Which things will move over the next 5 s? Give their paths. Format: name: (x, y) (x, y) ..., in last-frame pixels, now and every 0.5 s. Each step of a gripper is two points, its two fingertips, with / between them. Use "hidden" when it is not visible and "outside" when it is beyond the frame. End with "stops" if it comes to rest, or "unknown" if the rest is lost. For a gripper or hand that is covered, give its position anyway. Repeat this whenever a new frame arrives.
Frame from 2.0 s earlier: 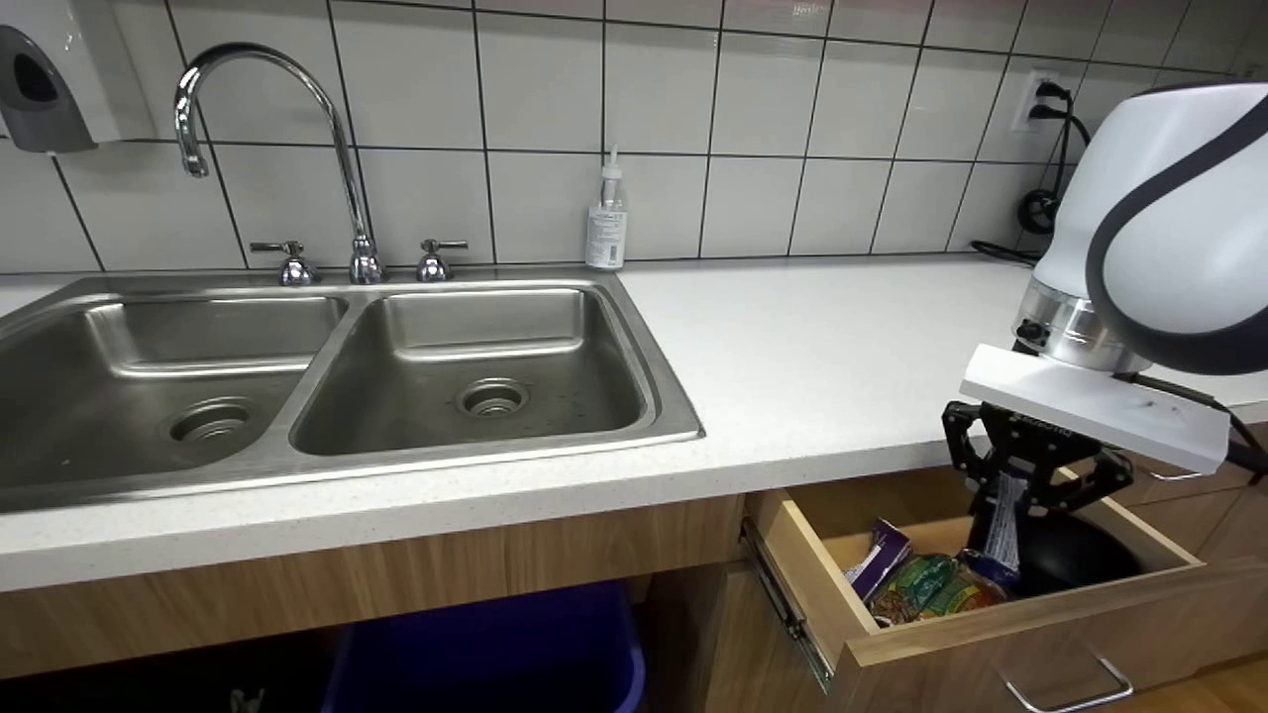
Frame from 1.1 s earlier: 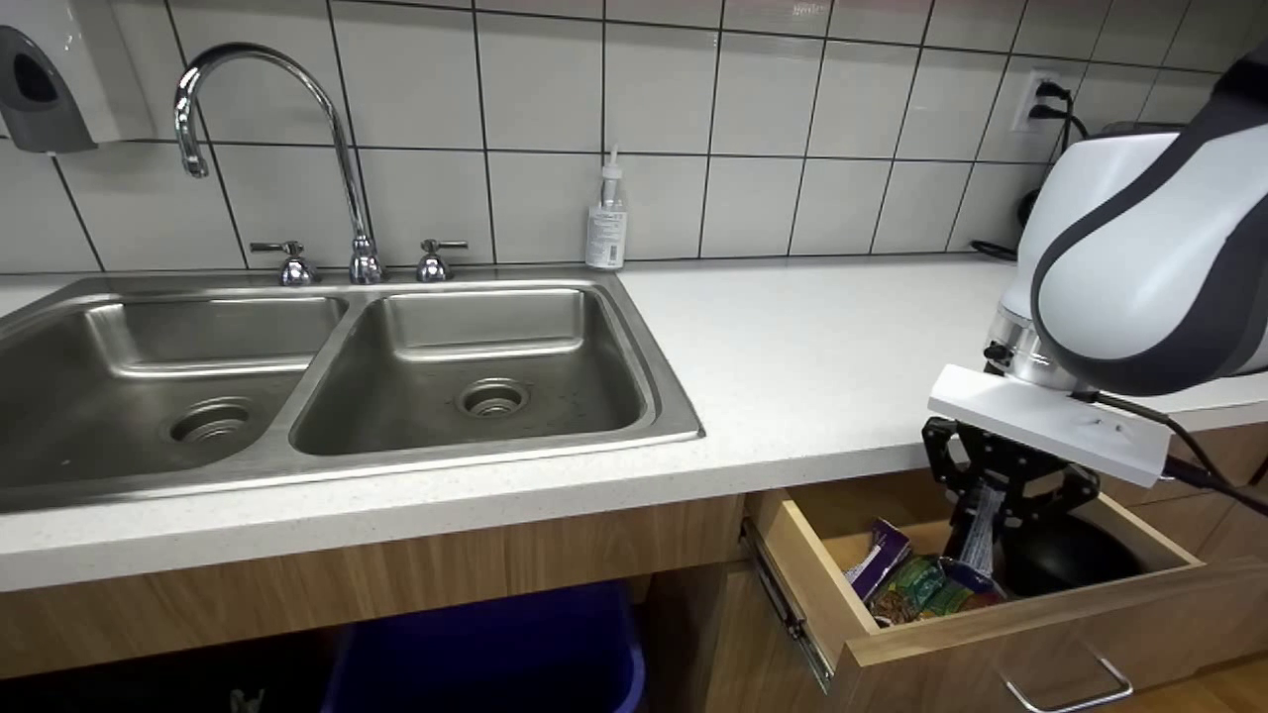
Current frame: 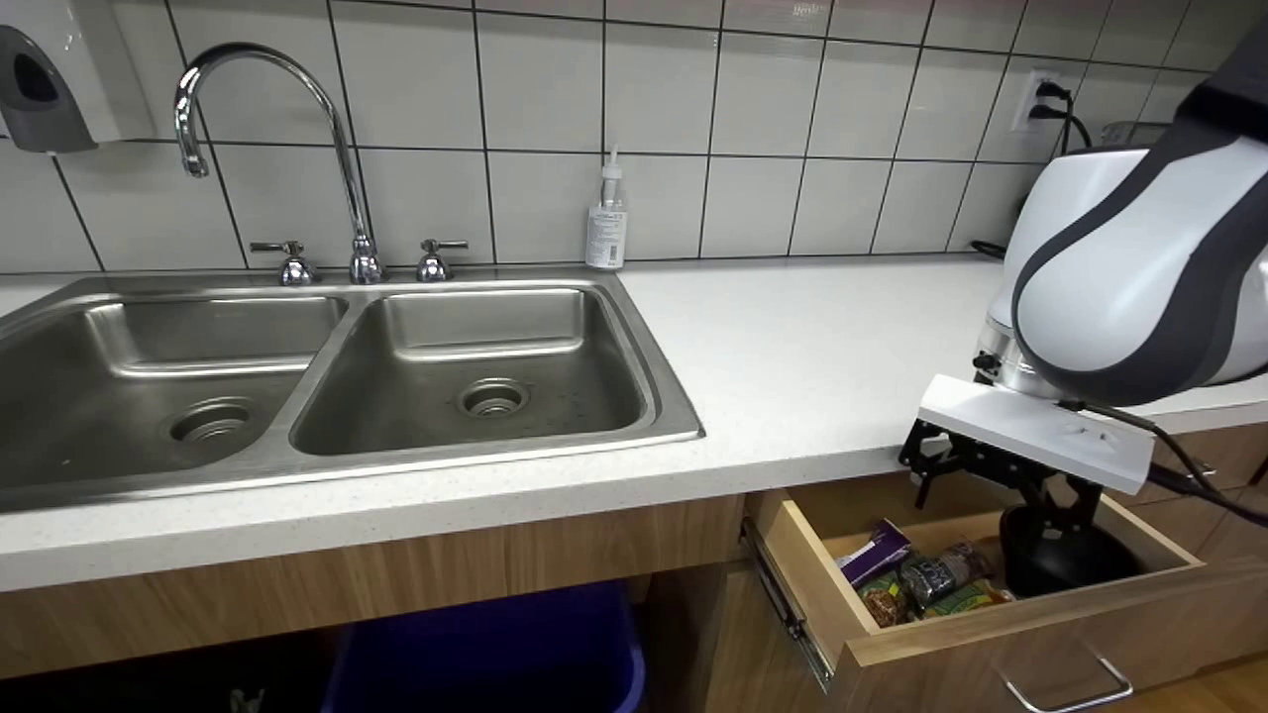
silver and blue snack packet: (943, 574) (943, 574) (943, 574) (943, 574) (943, 574) (943, 574) (943, 574) (943, 574) (943, 574) (930, 560) (912, 541)
wooden drawer with metal handle: (999, 590) (999, 590) (999, 590) (999, 590) (999, 590) (999, 590) (999, 590) (999, 590) (999, 590) (985, 581) (967, 568)
purple snack packet: (872, 555) (872, 555) (872, 555) (872, 555) (872, 555) (872, 555) (872, 555) (872, 555) (872, 555) (862, 542) (848, 525)
green snack packet: (921, 598) (921, 598) (921, 598) (921, 598) (921, 598) (921, 598) (921, 598) (921, 598) (921, 598) (909, 583) (892, 561)
black bowl: (1068, 557) (1068, 557) (1068, 557) (1068, 557) (1068, 557) (1068, 557) (1068, 557) (1068, 557) (1068, 557) (1051, 543) (1027, 525)
gripper: (1022, 546)/(923, 507) (1030, 547)/(928, 510) (1060, 560)/(948, 524) (1101, 579)/(977, 545) (1135, 590)/(1005, 564) (1192, 623)/(1057, 612) (1259, 654)/(1120, 656) outside/(1145, 688) (1246, 672)/(1115, 680) (1180, 627)/(1065, 634) (1140, 594)/(1034, 603)

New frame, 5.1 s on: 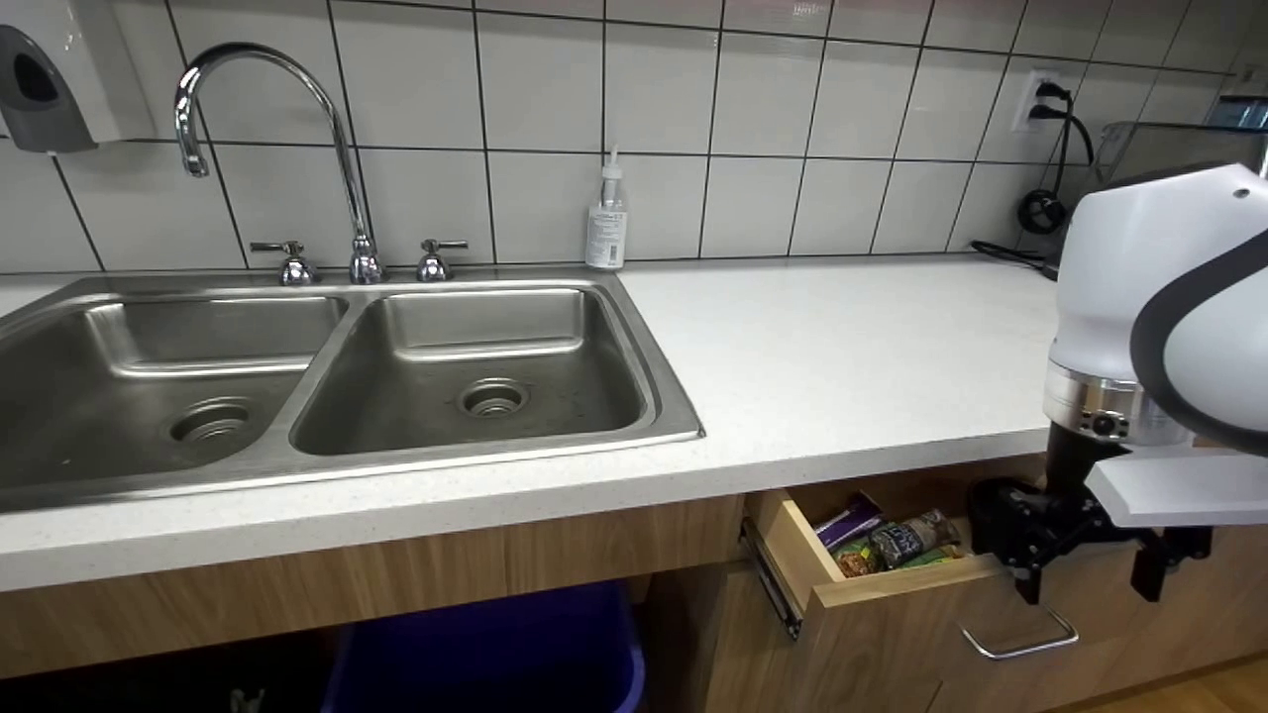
silver and blue snack packet: (909, 539) (894, 525) (878, 511) (866, 499) (861, 494) (858, 491) hidden hidden hidden hidden hidden
wooden drawer with metal handle: (965, 566) (951, 557) (937, 547) (926, 539) (922, 535) (915, 530) (906, 524) stops
purple snack packet: (846, 523) (835, 512) (824, 501) (816, 493) hidden hidden hidden hidden hidden hidden hidden
black bowl: (1024, 523) (1001, 510) (977, 498) (957, 488) (947, 484) (941, 481) hidden hidden hidden hidden hidden
gripper: (1135, 590)/(1030, 599) (1101, 568)/(1004, 575) (1074, 550)/(983, 557) (1065, 554)/(971, 553) (1065, 554)/(969, 547) (1049, 530)/(958, 525) (1028, 506)/(943, 504) (1027, 505)/(944, 505) (1026, 504)/(944, 504) (1029, 492)/(947, 490) (1033, 461)/(949, 454)

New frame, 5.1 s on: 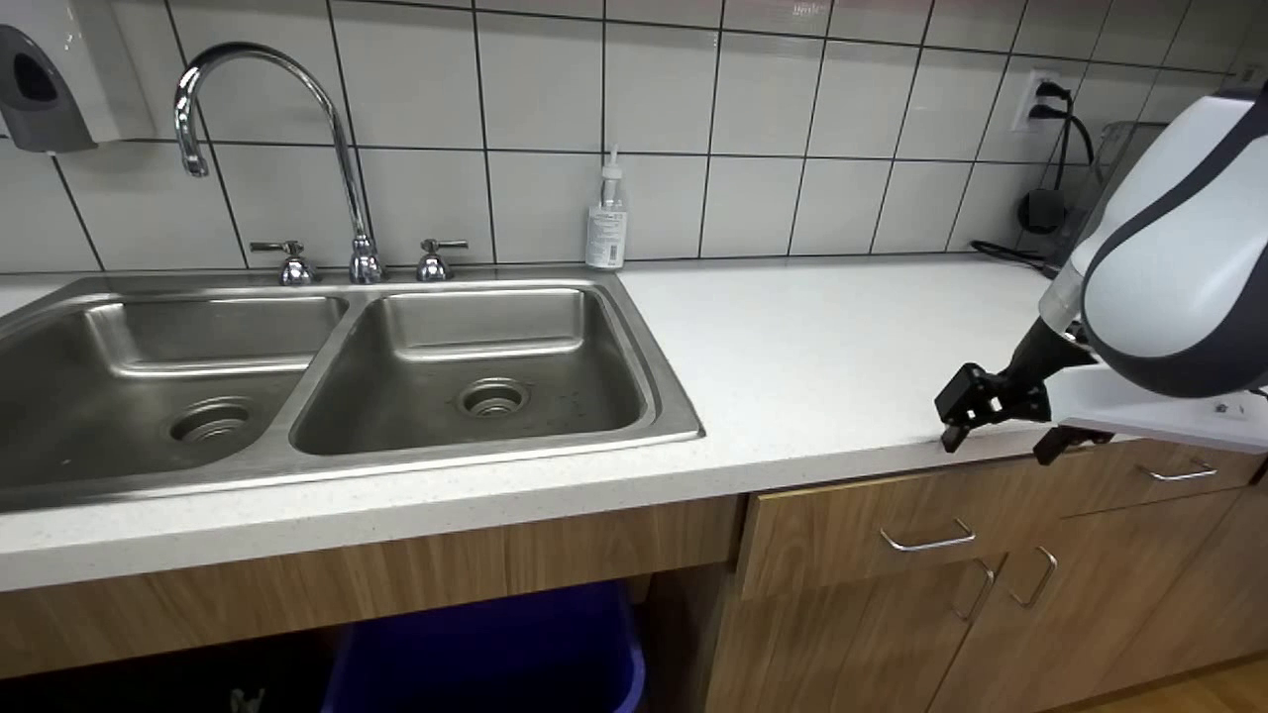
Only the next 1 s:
gripper: (1034, 456)/(950, 448) (1040, 419)/(955, 409) (1046, 386)/(961, 372)

